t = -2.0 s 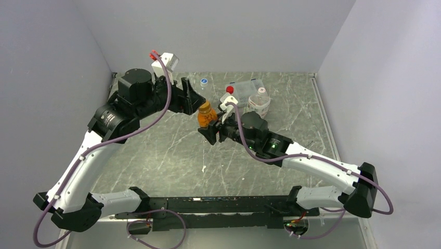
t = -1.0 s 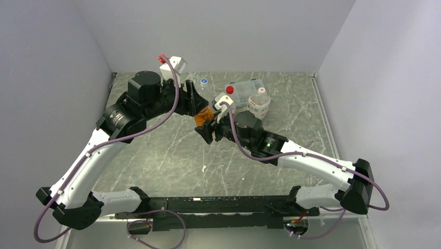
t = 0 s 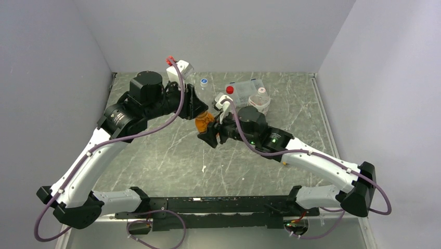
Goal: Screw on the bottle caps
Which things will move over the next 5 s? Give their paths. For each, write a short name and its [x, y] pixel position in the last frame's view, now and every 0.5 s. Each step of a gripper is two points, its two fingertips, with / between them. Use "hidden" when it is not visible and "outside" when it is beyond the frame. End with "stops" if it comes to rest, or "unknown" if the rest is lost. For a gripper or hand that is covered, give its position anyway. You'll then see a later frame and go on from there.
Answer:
orange juice bottle: [205, 121] [206, 126] [207, 115] [207, 112] [206, 112] [205, 112] [205, 112] [205, 111] [204, 118] [204, 130] [201, 123]
robot's left gripper: [201, 103]/[207, 107] [205, 103]/[210, 108] [190, 89]/[206, 99] [192, 93]/[209, 101] [196, 91]/[210, 98] [198, 91]/[211, 98] [200, 93]/[209, 97] [202, 94]/[209, 97] [205, 102]/[211, 107] [209, 112]/[211, 119] [205, 102]/[210, 108]
robot's right gripper: [198, 135]/[207, 123] [200, 143]/[204, 130] [199, 129]/[206, 117] [198, 125]/[207, 114] [197, 126]/[206, 115] [197, 125]/[206, 114] [196, 125]/[206, 114] [196, 125]/[205, 114] [195, 136]/[201, 123] [197, 149]/[198, 134] [194, 139]/[199, 125]

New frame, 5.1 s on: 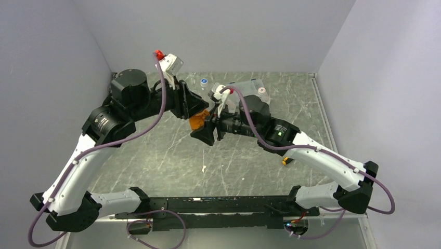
orange juice bottle: [199, 120] [198, 117] [205, 121] [209, 127] [212, 132] [211, 128] [209, 117] [208, 120] [209, 133] [209, 134] [210, 119]
robot's left gripper: [201, 98]/[208, 103] [193, 96]/[205, 101] [194, 93]/[207, 107] [210, 103]/[212, 125] [214, 110]/[213, 128] [215, 113]/[214, 122] [210, 100]/[213, 107] [207, 101]/[211, 107] [210, 117]/[209, 126] [210, 120]/[207, 137] [190, 95]/[201, 113]
robot's right gripper: [191, 133]/[199, 120] [191, 129]/[201, 117] [198, 138]/[201, 124] [205, 152]/[202, 137] [206, 152]/[202, 136] [205, 149]/[202, 133] [200, 133]/[205, 119] [199, 133]/[205, 120] [204, 153]/[200, 138] [206, 157]/[200, 142] [201, 134]/[205, 120]

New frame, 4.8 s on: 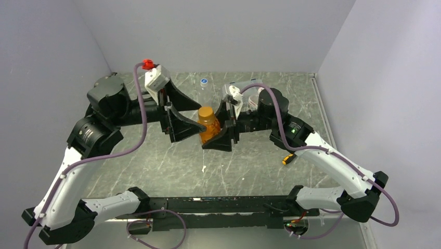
orange juice bottle: [209, 126] [210, 105] [206, 106] [205, 107] [205, 107] [207, 112] [210, 121] [212, 124] [208, 116] stops
robot's left gripper: [201, 106]/[206, 126] [184, 81]/[202, 92] [190, 80]/[208, 88] [199, 84]/[217, 91] [204, 87]/[213, 90] [207, 92]/[214, 96] [211, 99]/[216, 107] [213, 105]/[216, 114] [215, 93]/[220, 100] [211, 96]/[216, 102] [208, 98]/[214, 104]
robot's right gripper: [202, 145]/[202, 129] [201, 122]/[209, 110] [197, 119]/[207, 109] [196, 119]/[207, 109] [196, 119]/[207, 109] [199, 126]/[205, 115] [203, 138]/[201, 124] [207, 144]/[202, 130] [200, 134]/[200, 120] stops

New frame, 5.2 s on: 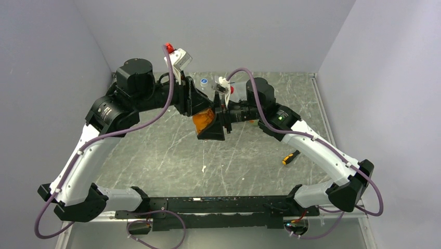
orange juice bottle: [204, 118] [203, 115] [203, 111] [201, 112] [200, 113] [200, 114] [201, 118] [203, 122] [204, 122] [203, 109] [204, 106]
robot's left gripper: [208, 98]/[214, 103] [204, 95]/[216, 105] [192, 87]/[208, 100] [192, 85]/[207, 98] [197, 88]/[208, 98] [199, 90]/[206, 97] [203, 95]/[208, 102] [205, 99]/[209, 108] [205, 97]/[210, 110] [185, 70]/[202, 84] [188, 74]/[205, 82]
robot's right gripper: [198, 135]/[199, 123] [196, 133]/[198, 120] [195, 129]/[198, 116] [194, 128]/[198, 115] [193, 130]/[197, 116] [193, 129]/[197, 116] [194, 135]/[195, 122] [197, 140]/[195, 126] [198, 141]/[195, 127] [196, 126]/[200, 113] [196, 118]/[204, 107]

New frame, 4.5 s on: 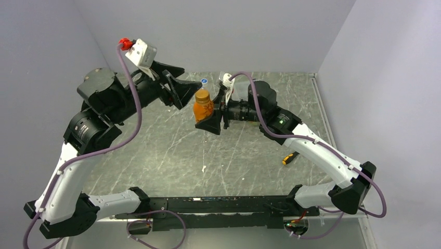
orange juice bottle: [203, 108] [204, 105] [204, 104] [204, 105] [204, 105] [207, 113] [212, 126] [211, 121] [208, 111] [209, 105] [210, 102]
robot's left gripper: [184, 69]/[201, 82] [188, 75]/[205, 82] [197, 80]/[212, 87] [198, 82]/[212, 88] [202, 85]/[211, 89] [205, 91]/[213, 96] [215, 103]/[218, 113] [214, 105]/[218, 125] [193, 77]/[210, 93] [197, 77]/[213, 84] [199, 79]/[214, 85]
robot's right gripper: [196, 125]/[201, 112] [196, 118]/[204, 107] [195, 118]/[204, 107] [195, 118]/[204, 107] [195, 119]/[204, 108] [199, 128]/[202, 116] [209, 146]/[201, 133] [215, 150]/[204, 137] [200, 128]/[204, 116] [200, 117]/[208, 106] [200, 115]/[208, 104]

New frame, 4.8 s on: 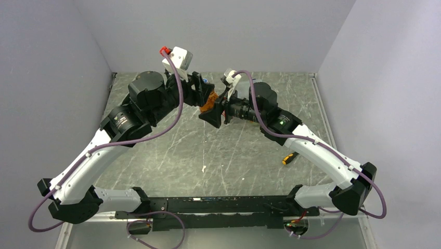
orange juice bottle: [209, 101] [210, 103] [211, 105] [211, 109] [209, 106] [208, 103] [207, 103] [195, 114] [180, 115] [189, 114] [189, 115]
robot's left gripper: [198, 78]/[213, 85] [202, 80]/[215, 86] [208, 84]/[216, 88] [210, 101]/[214, 109] [199, 95]/[209, 113] [201, 81]/[217, 91] [206, 87]/[215, 92] [190, 95]/[200, 99] [173, 99]/[181, 100] [182, 99]/[190, 100] [183, 104]/[190, 105]
robot's right gripper: [200, 115]/[208, 104] [200, 115]/[208, 104] [201, 118]/[209, 107] [210, 140]/[203, 126] [207, 133]/[204, 118] [199, 118]/[205, 106] [199, 118]/[206, 106] [202, 124]/[216, 109] [225, 122]/[243, 111] [230, 122]/[248, 112] [230, 123]/[248, 113]

